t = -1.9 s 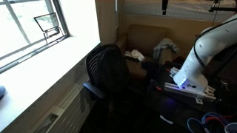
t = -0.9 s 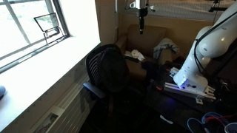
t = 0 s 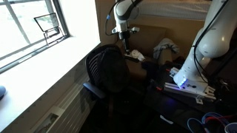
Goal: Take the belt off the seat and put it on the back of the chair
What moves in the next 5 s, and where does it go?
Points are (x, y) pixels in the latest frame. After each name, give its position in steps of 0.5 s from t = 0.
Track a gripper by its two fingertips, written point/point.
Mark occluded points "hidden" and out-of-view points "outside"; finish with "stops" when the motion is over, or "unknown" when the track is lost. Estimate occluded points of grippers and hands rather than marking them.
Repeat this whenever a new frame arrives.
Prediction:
gripper: (127, 53)/(128, 55) (128, 62)/(131, 63) (123, 69)/(129, 72) (121, 78)/(129, 81) (116, 81)/(125, 82) (113, 84)/(122, 84) (106, 87)/(115, 87) (105, 90)/(114, 89) (108, 98)/(117, 96) stops

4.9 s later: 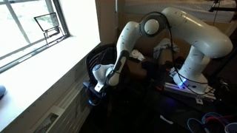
gripper: (107, 98)/(116, 96) (121, 102)/(130, 97) (126, 104)/(135, 98) (119, 104)/(128, 100) (117, 103)/(125, 100) (115, 100)/(124, 99) (112, 99)/(120, 100) (112, 99)/(121, 99) (112, 101)/(121, 99) (112, 102)/(121, 99) (110, 109)/(118, 103)

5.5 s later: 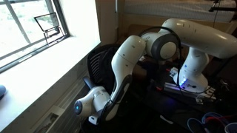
gripper: (108, 111)/(116, 105) (100, 109)/(110, 107) (101, 108)/(111, 107) (103, 106)/(113, 105) (101, 107)/(111, 106) (99, 110)/(109, 108) (103, 109)/(112, 107) (100, 111)/(109, 108) (104, 108)/(113, 105) (108, 104)/(116, 103) (108, 103)/(117, 102)

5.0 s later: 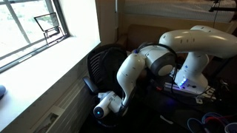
black backpack: (114, 71) (114, 71) (114, 71) (114, 71) (114, 71) (114, 71) (114, 71) (114, 71) (114, 71) (113, 74) (112, 76)
gripper: (108, 103)/(117, 102) (105, 106)/(115, 106) (102, 109)/(112, 108) (97, 101)/(106, 99) (97, 105)/(106, 103) (99, 106)/(108, 104) (101, 105)/(109, 104) (103, 104)/(106, 103) (101, 104)/(101, 104) (91, 111)/(91, 110) (87, 106)/(87, 106)

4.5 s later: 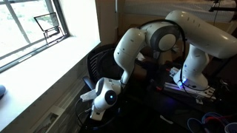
brown leather belt: (106, 98) (107, 96) (112, 91) (117, 85) (127, 75) (137, 67) (137, 65) (143, 48) (143, 32) (134, 24) (118, 17)
gripper: (90, 111)/(91, 110) (86, 105)/(87, 105) (93, 89)/(93, 89) (109, 69)/(110, 69) (127, 44)/(127, 44) (138, 32)/(138, 32) (139, 30)/(140, 30) outside outside outside outside

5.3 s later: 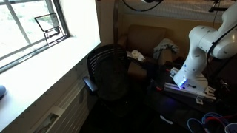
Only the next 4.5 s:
brown leather belt: (116, 17) (118, 8) (122, 4) (115, 4) (106, 3) (90, 5) (92, 9) (87, 12) (85, 19) (92, 29)
gripper: outside outside outside outside outside outside outside outside outside (91, 6)/(91, 7)

